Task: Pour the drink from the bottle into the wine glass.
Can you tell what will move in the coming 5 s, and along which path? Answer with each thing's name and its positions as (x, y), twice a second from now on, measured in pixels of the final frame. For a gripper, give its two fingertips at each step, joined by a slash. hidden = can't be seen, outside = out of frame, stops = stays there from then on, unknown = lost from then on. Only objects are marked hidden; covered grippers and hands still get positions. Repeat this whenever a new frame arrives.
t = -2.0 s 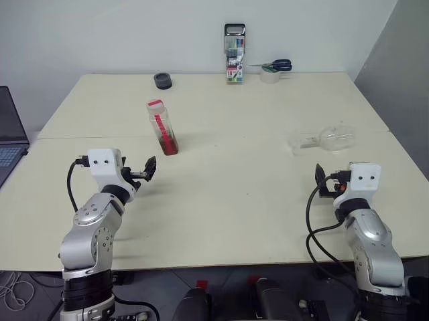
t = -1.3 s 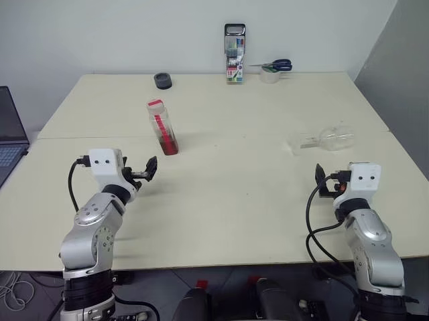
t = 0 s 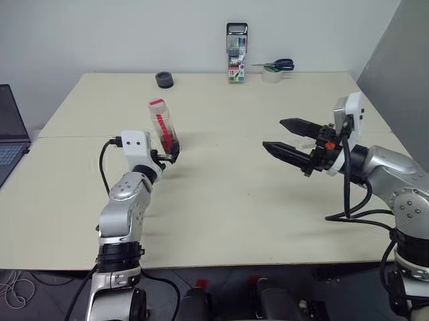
clear drink bottle with red tape: (164, 129) (164, 129) (164, 129) (164, 129) (164, 129) (166, 129) (166, 128) (201, 125) (242, 139) stops
white bottle cap with red tape: (157, 105) (157, 105) (157, 105) (157, 105) (157, 105) (159, 104) (160, 105) (202, 100) (245, 112) (246, 110) (247, 109)
left gripper: (149, 139)/(178, 141) (152, 132)/(180, 133) (149, 130)/(178, 130) (150, 120)/(178, 120) (150, 118)/(178, 118) (152, 114)/(177, 114) (153, 112)/(172, 113) (198, 107)/(215, 115) (252, 122)/(259, 136) stops
right gripper: (262, 143)/(280, 121) (261, 142)/(280, 120) (263, 148)/(283, 127) (264, 148)/(284, 127) (265, 146)/(285, 126) (265, 141)/(287, 121) (264, 138)/(286, 120) (259, 122)/(282, 103) (245, 114)/(269, 94) (239, 112)/(259, 97) (235, 111)/(251, 100)

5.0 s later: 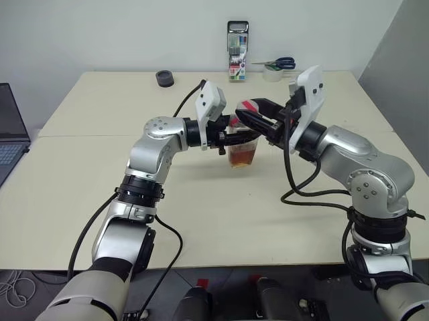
clear drink bottle with red tape: (243, 137) (244, 140) (247, 143) (248, 144) (248, 141) (247, 142) (249, 140) (245, 144) (241, 148) (245, 149) (245, 146)
left gripper: (253, 120)/(261, 134) (255, 123)/(262, 138) (259, 126)/(264, 143) (260, 127)/(265, 144) (259, 124)/(265, 140) (259, 124)/(265, 140) (260, 122)/(266, 139) (258, 126)/(263, 143) (256, 129)/(260, 148) (261, 131)/(265, 150) (260, 127)/(265, 146)
right gripper: (235, 111)/(251, 100) (236, 116)/(251, 101) (238, 125)/(256, 101) (234, 120)/(255, 96) (225, 106)/(249, 86) (241, 98)/(244, 95) (227, 115)/(250, 93) (227, 117)/(240, 96) (227, 118)/(231, 99) (253, 135)/(257, 104) (246, 127)/(254, 101)

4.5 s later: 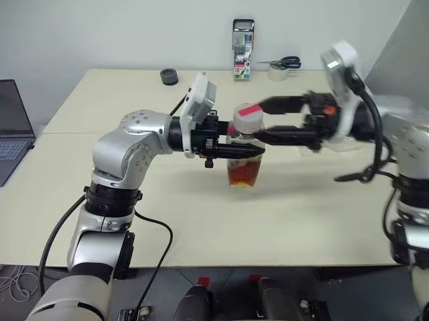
clear drink bottle with red tape: (245, 149) (245, 146) (244, 143) (245, 140) (251, 144) (249, 138) stops
white bottle cap with red tape: (249, 116) (247, 112) (246, 109) (246, 106) (254, 107) (250, 101) (250, 101) (249, 101) (248, 102) (249, 102) (261, 97)
left gripper: (261, 131)/(265, 150) (260, 127)/(265, 146) (259, 124)/(264, 141) (259, 121)/(265, 138) (267, 124)/(272, 142) (263, 119)/(269, 136) stops
right gripper: (253, 135)/(257, 104) (246, 127)/(254, 101) (238, 118)/(250, 98) (235, 112)/(246, 94) (235, 128)/(239, 99) (233, 114)/(255, 88) (231, 105)/(256, 79) (242, 112)/(265, 84) (259, 109)/(283, 85) (258, 118)/(279, 95) (258, 106)/(278, 85)

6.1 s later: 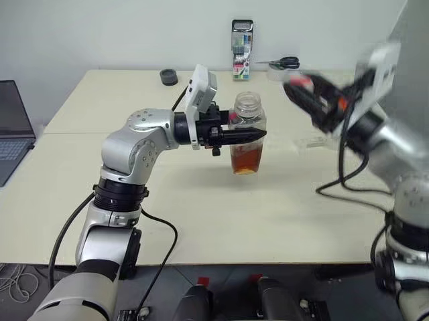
clear drink bottle with red tape: (247, 135) (248, 135) (249, 136) (197, 112) (153, 107) (144, 132) (145, 135) (143, 136) (140, 137) (138, 139) (136, 140)
white bottle cap with red tape: (300, 84) (316, 152) (320, 184) (324, 182) (326, 183) (328, 184) (327, 184) (326, 183) (323, 182) (321, 181) (319, 181)
clear wine glass: (330, 140) (327, 139) (322, 137) hidden hidden hidden (328, 140) (326, 139) (324, 139) (321, 138) (319, 136)
left gripper: (261, 116)/(267, 132) (262, 116)/(268, 133) (263, 117)/(269, 134) (196, 95)/(213, 103) (141, 92)/(164, 92) (130, 118)/(151, 117) (130, 130)/(156, 130) (154, 137)/(178, 146) (196, 138)/(211, 161) (219, 140)/(229, 170) (220, 139)/(230, 169)
right gripper: (283, 85)/(302, 74) (300, 147)/(320, 142) (301, 175)/(324, 171) (269, 147)/(290, 131) (236, 132)/(252, 106) (223, 129)/(240, 101) (226, 137)/(244, 110) (256, 140)/(270, 128) (302, 137)/(310, 147) (310, 132)/(316, 152) (305, 126)/(310, 141)

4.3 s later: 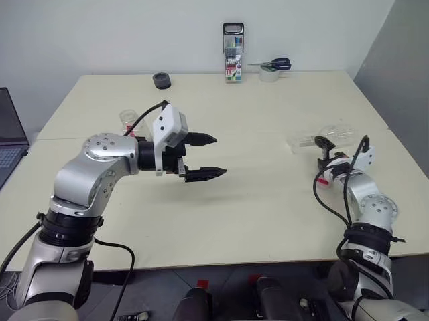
clear drink bottle with red tape: (139, 138) (136, 140) (136, 140) (134, 141) (128, 144) (128, 143) (127, 143) (128, 143) (135, 141) (138, 139) (139, 138)
white bottle cap with red tape: (322, 182) (319, 181) (319, 181) hidden hidden (310, 180) (310, 180) (311, 180) (316, 183) hidden hidden
clear wine glass: (322, 138) (320, 137) (318, 135) (289, 125) (281, 129) (232, 131) (217, 134) (219, 136) (225, 135) (228, 135) (230, 135)
left gripper: (217, 140)/(227, 171) (221, 140)/(231, 169) (218, 139)/(228, 168) (215, 141)/(227, 168) (191, 141)/(210, 163) (150, 154)/(179, 167) (133, 161)/(166, 172) (128, 158)/(161, 169) (116, 158)/(148, 165) (112, 150)/(143, 153) (115, 141)/(145, 144)
right gripper: (315, 138)/(320, 158) (302, 124)/(308, 142) (309, 129)/(312, 138) (284, 136)/(289, 137) (275, 143)/(281, 142) (229, 147)/(234, 144) (214, 149)/(219, 146) (211, 157)/(229, 147) (231, 170)/(250, 156) (249, 179)/(261, 152) (255, 177)/(267, 147)

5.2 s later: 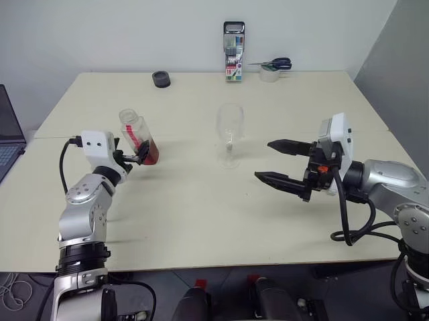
clear drink bottle with red tape: (139, 138) (139, 138) (153, 123) (170, 105) (184, 91) (188, 91) (192, 87) (195, 85) (196, 82) (195, 80) (195, 78)
left gripper: (119, 138)/(148, 140) (132, 137)/(161, 139) (148, 120)/(171, 127) (166, 98)/(186, 111) (181, 81)/(195, 100) (180, 78)/(188, 101) (184, 73)/(187, 97) (189, 69)/(185, 93) (190, 66)/(184, 90) (190, 63)/(183, 87) (190, 61)/(182, 85)
right gripper: (255, 173)/(267, 144) (253, 167)/(268, 139) (254, 156)/(271, 129) (254, 144)/(274, 117) (254, 135)/(277, 109) (253, 138)/(276, 113) (252, 140)/(275, 115) stops

